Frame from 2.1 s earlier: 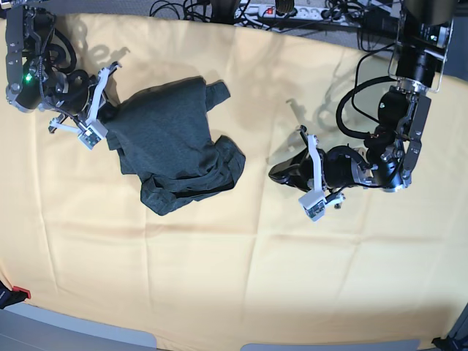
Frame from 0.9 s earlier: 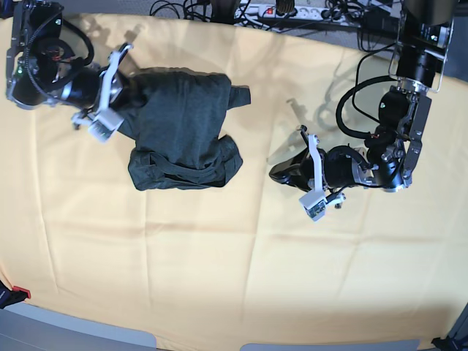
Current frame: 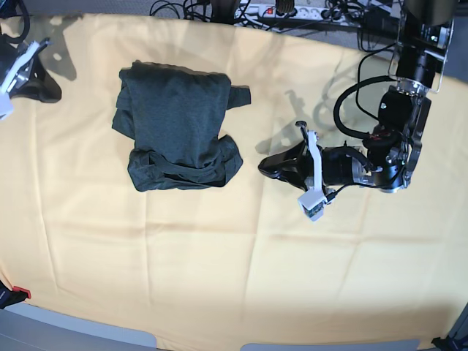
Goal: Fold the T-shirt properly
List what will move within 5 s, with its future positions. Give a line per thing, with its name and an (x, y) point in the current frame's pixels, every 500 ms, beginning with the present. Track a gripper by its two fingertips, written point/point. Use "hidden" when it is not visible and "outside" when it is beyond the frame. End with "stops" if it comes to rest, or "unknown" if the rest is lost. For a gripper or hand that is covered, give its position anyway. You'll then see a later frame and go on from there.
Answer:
dark gray T-shirt: (178, 127) (178, 127) (178, 127) (178, 127) (178, 127) (178, 127) (178, 128) (179, 146) (177, 140) stops
robot's left gripper: (265, 170)/(265, 170) (191, 149)/(191, 149) (183, 200)/(183, 200) (169, 203)/(169, 203) (166, 194)/(165, 190) (174, 199)/(167, 180) (174, 192)/(171, 178) (188, 232)/(180, 217) (168, 214)/(162, 192) (205, 235)/(197, 218) (222, 181)/(222, 181)
robot's right gripper: (57, 102)/(56, 103) (61, 94)/(61, 95) stops

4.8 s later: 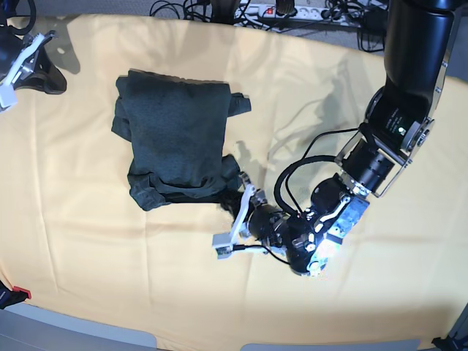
robot's left gripper: (217, 199)/(217, 199) (220, 170)/(220, 170) (230, 157)/(230, 156) (222, 179)/(222, 178) (246, 258)/(246, 257) (199, 208)/(199, 207) (197, 192)/(197, 191) (180, 199)/(180, 199) (177, 237)/(177, 236) (124, 179)/(124, 179) (150, 183)/(150, 182)
robot's right gripper: (61, 94)/(60, 95) (61, 94)/(60, 95) (61, 94)/(60, 95) (61, 94)/(60, 95) (61, 95)/(60, 95) (60, 98)/(60, 98) (59, 103)/(59, 104) stops

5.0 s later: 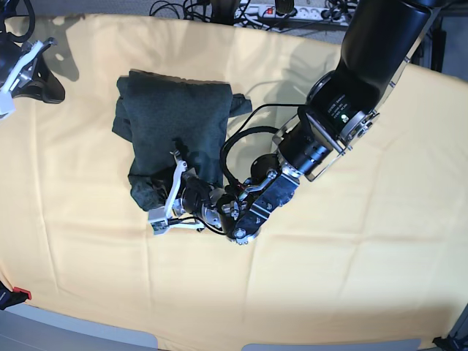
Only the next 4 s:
robot's left gripper: (150, 183)/(150, 182) (176, 245)/(176, 245) (125, 178)/(125, 177) (169, 245)/(169, 244) (158, 242)/(158, 241) (219, 223)/(219, 222) (329, 203)/(329, 203) (383, 126)/(382, 125) (366, 4)/(366, 3)
robot's right gripper: (59, 103)/(59, 104) (59, 103)/(59, 104) (60, 103)/(59, 103) (60, 103)/(59, 103) (60, 103)/(59, 103) (44, 106)/(43, 106) (36, 74)/(35, 75) (32, 24)/(31, 24) outside

